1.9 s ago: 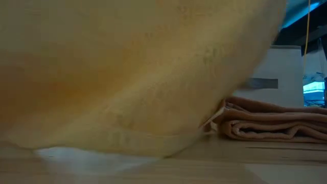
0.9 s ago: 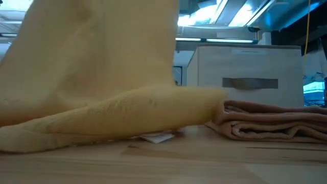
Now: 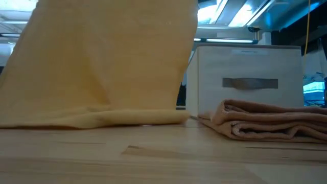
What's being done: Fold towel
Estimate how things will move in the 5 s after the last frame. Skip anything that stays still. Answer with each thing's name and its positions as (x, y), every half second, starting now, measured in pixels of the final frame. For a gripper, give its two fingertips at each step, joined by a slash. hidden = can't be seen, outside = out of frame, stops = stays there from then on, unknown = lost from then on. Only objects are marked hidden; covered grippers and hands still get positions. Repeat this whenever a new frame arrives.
yellow towel: (102, 69) (111, 75) (117, 81) (114, 91) (106, 102) (95, 116) (95, 116) (97, 112) (99, 108) (87, 115) (89, 114)
robot's left gripper: outside outside outside (82, 13)/(83, 13) (76, 31)/(80, 34) (61, 38)/(57, 32) (20, 85)/(3, 81) (35, 114)/(21, 120) (41, 113)/(28, 119) (40, 113)/(26, 119) (45, 111)/(33, 117)
robot's right gripper: outside outside (177, 20)/(177, 20) (167, 33)/(167, 33) (165, 46)/(171, 45) (172, 26)/(170, 36) (172, 104)/(168, 95) (166, 125)/(162, 109) (129, 77)/(137, 71) (169, 88)/(169, 83) (150, 116)/(152, 105)

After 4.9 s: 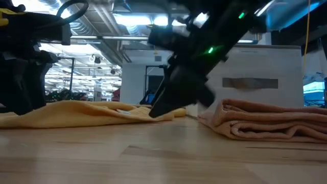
yellow towel: (87, 115) (96, 112) (105, 110) (114, 110) (123, 112) (124, 108) (132, 95) (145, 96) (133, 141) stops
robot's left gripper: (45, 111)/(33, 117) (45, 111)/(33, 117) (42, 110)/(30, 115) outside outside outside outside outside outside (104, 85)/(104, 85) (99, 110)/(99, 111)
robot's right gripper: (150, 113)/(152, 103) (142, 120)/(143, 110) (155, 116)/(155, 116) (190, 76)/(190, 76) (199, 81)/(199, 81) (198, 79)/(198, 79) (263, 28)/(261, 29) outside (144, 4)/(154, 28) (127, 83)/(139, 87) (107, 148)/(119, 137)

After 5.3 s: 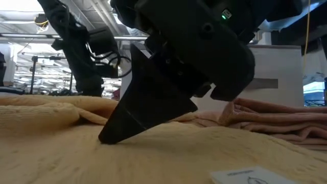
robot's left gripper: (104, 113)/(104, 114) (104, 97)/(108, 101) (72, 100)/(75, 100) (72, 105)/(76, 110) (88, 100)/(91, 103) (105, 114)/(109, 114) (107, 104)/(111, 105) (89, 110)/(92, 111) (83, 111)/(87, 114) (85, 111)/(88, 114) (97, 80)/(99, 79)
robot's right gripper: (109, 149)/(119, 137) (112, 151)/(122, 138) (114, 153)/(124, 139) (114, 153)/(123, 139) (114, 153)/(123, 140) (114, 153)/(123, 139) (114, 153)/(123, 139) (117, 145)/(125, 133) (141, 126)/(148, 123) (162, 139)/(169, 137) (160, 100)/(163, 100)

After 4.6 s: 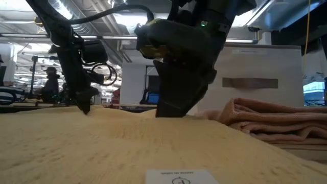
yellow towel: (135, 145) (135, 145) (135, 145) (135, 145) (135, 145) (135, 145) (135, 145) (135, 145) (136, 137) (139, 103) (142, 68)
robot's left gripper: (86, 110)/(89, 113) (92, 76)/(92, 73) outside outside outside outside outside stops
robot's right gripper: (159, 131)/(166, 130) (157, 99)/(160, 99) (160, 125)/(155, 122) (144, 118)/(145, 113) (133, 94)/(131, 91) (218, 97)/(188, 94) (306, 90)/(236, 102) outside/(310, 162) outside (248, 27)/(247, 28) outside

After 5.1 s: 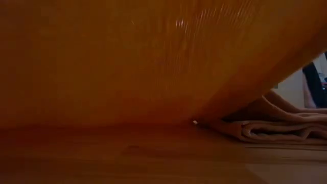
yellow towel: (143, 61) (145, 79) (118, 77) (96, 80) (93, 86) (91, 91) (89, 92) (90, 96) (95, 108) (97, 113) (100, 118)
folded pink-brown towel: (275, 121) (275, 122) (274, 120) (272, 112) (270, 116) (270, 121) stops
robot's left gripper: outside outside outside outside (61, 12)/(61, 12) (58, 35)/(58, 35) (56, 39)/(56, 39) (54, 40)/(57, 39) (66, 35)/(67, 28) (13, 107)/(10, 105) outside
robot's right gripper: outside outside (184, 0)/(184, 0) (169, 41)/(169, 41) (168, 57)/(168, 57) (168, 73)/(168, 73) (174, 79)/(174, 79) (172, 81)/(174, 79) (156, 56)/(156, 62) (162, 109)/(161, 108) (168, 105)/(167, 108)

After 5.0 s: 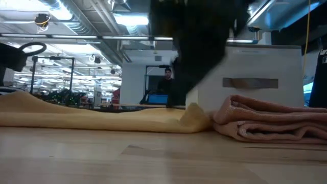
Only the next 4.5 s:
yellow towel: (100, 118) (100, 118) (108, 120) (116, 123) (123, 126) (124, 126) (125, 127) (125, 126) (122, 124) (120, 124)
folded pink-brown towel: (270, 121) (271, 121) (277, 122) (283, 122) (288, 123) stops
robot's left gripper: outside outside outside outside outside (55, 55)/(56, 54) (55, 79)/(56, 80) (65, 81)/(67, 80) (68, 80)/(70, 79) (52, 85)/(50, 82)
robot's right gripper: (168, 105)/(167, 108) (198, 131)/(196, 125) (181, 83)/(177, 86) (171, 133)/(166, 127) (171, 49)/(161, 54) (153, 80)/(154, 79) (163, 109)/(164, 107) (157, 106)/(157, 106) (162, 111)/(161, 111) (163, 112)/(163, 112)

